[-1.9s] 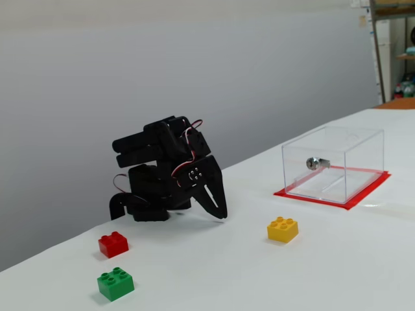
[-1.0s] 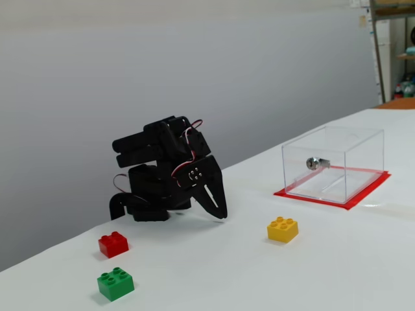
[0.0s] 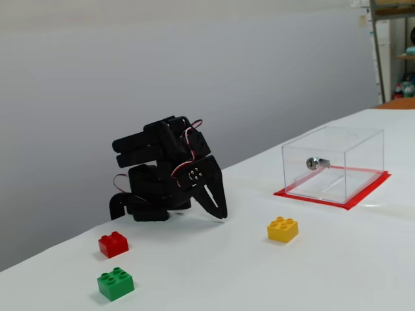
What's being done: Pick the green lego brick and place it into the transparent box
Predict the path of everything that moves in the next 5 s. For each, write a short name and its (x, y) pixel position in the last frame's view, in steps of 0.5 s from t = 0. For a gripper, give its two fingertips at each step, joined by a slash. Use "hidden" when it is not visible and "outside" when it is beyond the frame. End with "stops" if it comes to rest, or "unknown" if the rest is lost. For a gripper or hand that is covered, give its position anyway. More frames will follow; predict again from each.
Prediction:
gripper: (225, 217)/(225, 217) (225, 217)/(225, 217) (234, 198)/(234, 198) (217, 190)/(217, 190) (189, 193)/(189, 193) (169, 204)/(169, 204) (133, 235)/(133, 235) (116, 250)/(110, 249) (117, 264)/(103, 261) (126, 265)/(95, 261) (128, 277)/(100, 271)

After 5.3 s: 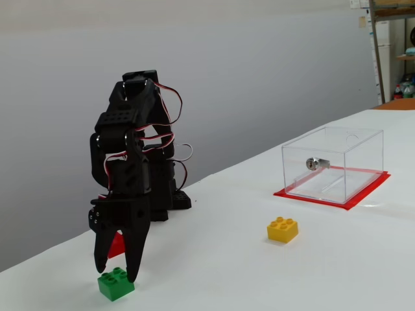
green lego brick: (115, 284) (115, 284) (115, 284) (119, 282) (138, 248) (164, 205) (201, 146) (235, 94) (246, 100) (270, 106) (305, 113)
gripper: (128, 279)/(102, 271) (128, 292)/(103, 282) (125, 293)/(104, 285) (125, 294)/(112, 289) (126, 268)/(112, 267) (175, 219)/(156, 223) (226, 149)/(206, 155) (257, 95)/(245, 101) (262, 101)/(258, 107) (275, 109)/(277, 113) (300, 112)/(304, 116)

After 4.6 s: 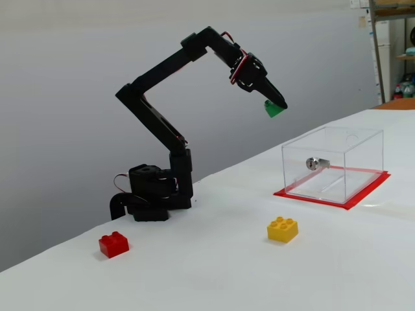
green lego brick: (275, 108) (312, 114) (318, 132) (324, 149) (329, 169) (329, 173) stops
gripper: (279, 108)/(282, 112) (307, 113)/(312, 118) (318, 125)/(324, 129) (316, 127)/(322, 132) (316, 127)/(324, 133) (324, 106)/(331, 112) (317, 67)/(319, 69) (284, 65)/(284, 65) (258, 103)/(258, 103) (245, 140)/(244, 141) (256, 186)/(255, 186)

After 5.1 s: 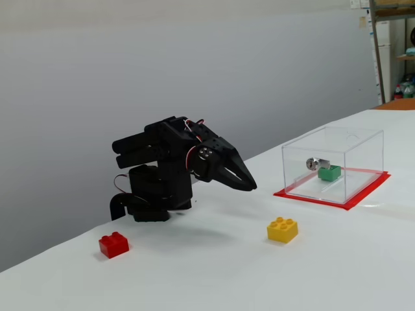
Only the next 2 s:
gripper: (256, 191)/(256, 191) (245, 212)/(245, 212) (225, 217)/(225, 218) stops

